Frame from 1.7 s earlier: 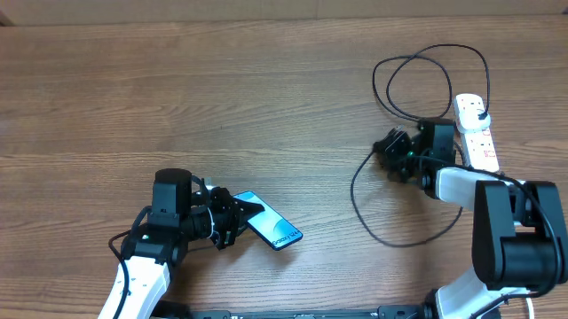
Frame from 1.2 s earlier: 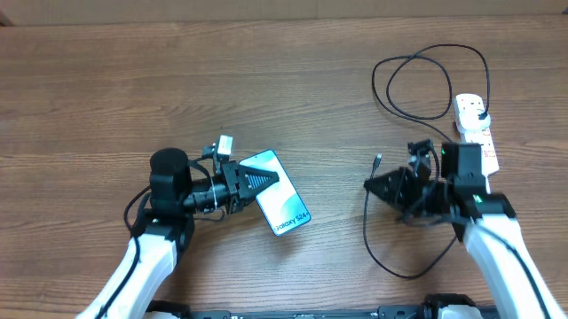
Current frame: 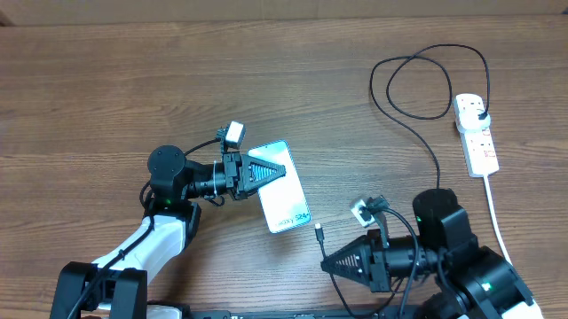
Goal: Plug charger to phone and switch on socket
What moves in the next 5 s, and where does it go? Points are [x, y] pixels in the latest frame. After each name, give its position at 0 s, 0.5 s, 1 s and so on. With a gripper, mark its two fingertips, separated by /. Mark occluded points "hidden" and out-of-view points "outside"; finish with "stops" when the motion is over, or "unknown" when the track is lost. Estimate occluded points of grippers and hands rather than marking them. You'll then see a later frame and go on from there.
robot's right gripper: [323, 264]/[323, 264] [303, 258]/[303, 258] [301, 266]/[301, 266] [302, 268]/[302, 268] [302, 268]/[302, 268] [302, 268]/[302, 268] [299, 264]/[299, 264] [298, 260]/[301, 258] [296, 261]/[304, 250] [300, 249]/[313, 238] [292, 262]/[301, 253]

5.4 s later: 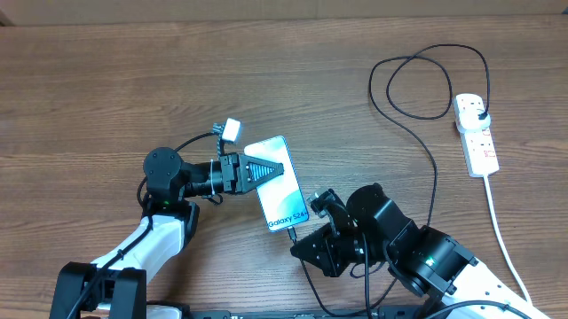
Galaxy smartphone with blue screen: [277, 183] [275, 183] [278, 183] [281, 184] [282, 179] [280, 165] [281, 160] [285, 180] [285, 188] stops
robot's left gripper: [283, 169]/[283, 169] [282, 168]/[282, 168] [280, 165]/[280, 165] [287, 171]/[287, 171] [288, 163]/[288, 163] [283, 153]/[283, 153] [286, 145]/[286, 145] [295, 178]/[295, 178] [293, 180]/[293, 179] [290, 178]/[291, 178] [285, 177]/[292, 175]
robot's right gripper: [294, 248]/[295, 247] [290, 244]/[290, 244] [286, 241]/[286, 241] [286, 242]/[291, 236] [294, 248]/[312, 230] [310, 243]/[343, 216] [312, 244]/[345, 218] [316, 250]/[350, 226] [315, 251]/[349, 229] stops

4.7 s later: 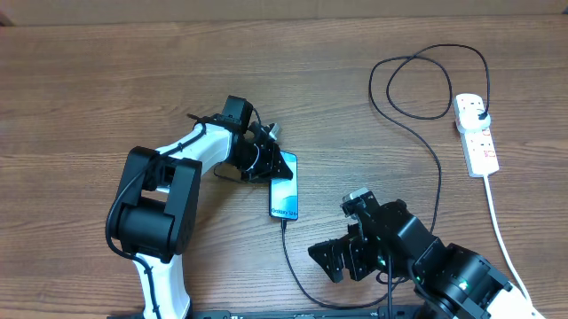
robot's left gripper: [287, 177]/[291, 176] [284, 176]/[294, 173] [278, 176]/[294, 172] [275, 174]/[301, 167] [271, 174]/[302, 166] [267, 174]/[299, 167] [262, 174]/[295, 168] [249, 178]/[284, 172] [218, 172]/[264, 175] [142, 233]/[198, 234] [136, 242]/[192, 242]
robot's right gripper: [313, 251]/[348, 230] [311, 251]/[347, 231] [307, 254]/[343, 236] [305, 252]/[341, 234] [305, 252]/[341, 233] [305, 252]/[340, 233] [305, 252]/[340, 233] [311, 247]/[333, 235] [351, 223]/[351, 223] [439, 175]/[439, 175] [475, 138]/[475, 138]

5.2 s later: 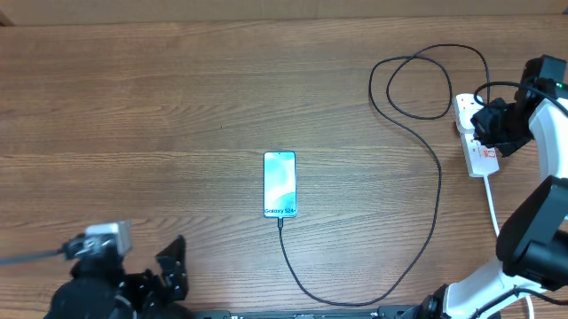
robot's left gripper: [125, 246]/[181, 240] [85, 289]/[139, 271] [86, 302]/[139, 283] outside/[135, 309] stops
robot's right gripper: [478, 136]/[478, 136] [500, 131]/[500, 131] [497, 129]/[497, 129] [494, 129]/[494, 129] [494, 129]/[494, 129] [489, 130]/[489, 130] [486, 133]/[486, 133] [491, 129]/[491, 129] [489, 131]/[489, 131] [485, 134]/[485, 134] [541, 108]/[541, 108]

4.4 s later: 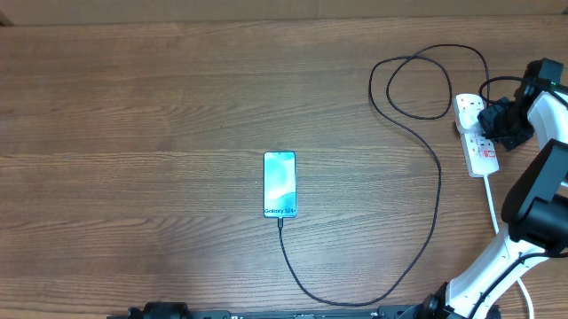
robot's left gripper: outside/[135, 309] outside/[135, 309] outside/[135, 309] outside/[135, 309] [68, 299]/[115, 280] [120, 211]/[160, 196] [146, 199]/[182, 185] [154, 203]/[189, 188] stops
robot's right gripper: [485, 134]/[485, 134] [528, 117]/[528, 117] outside outside outside outside outside outside outside outside outside

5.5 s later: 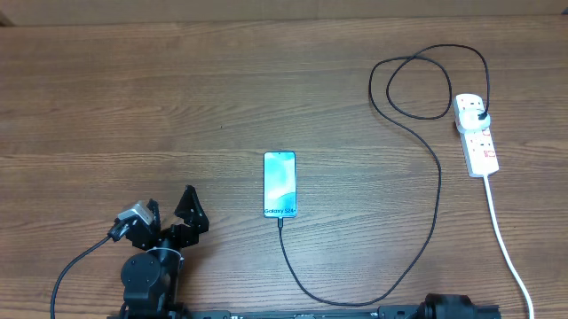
robot's right gripper: outside outside outside outside [508, 166]/[500, 174] [475, 165]/[485, 184] [456, 172]/[473, 195] stops

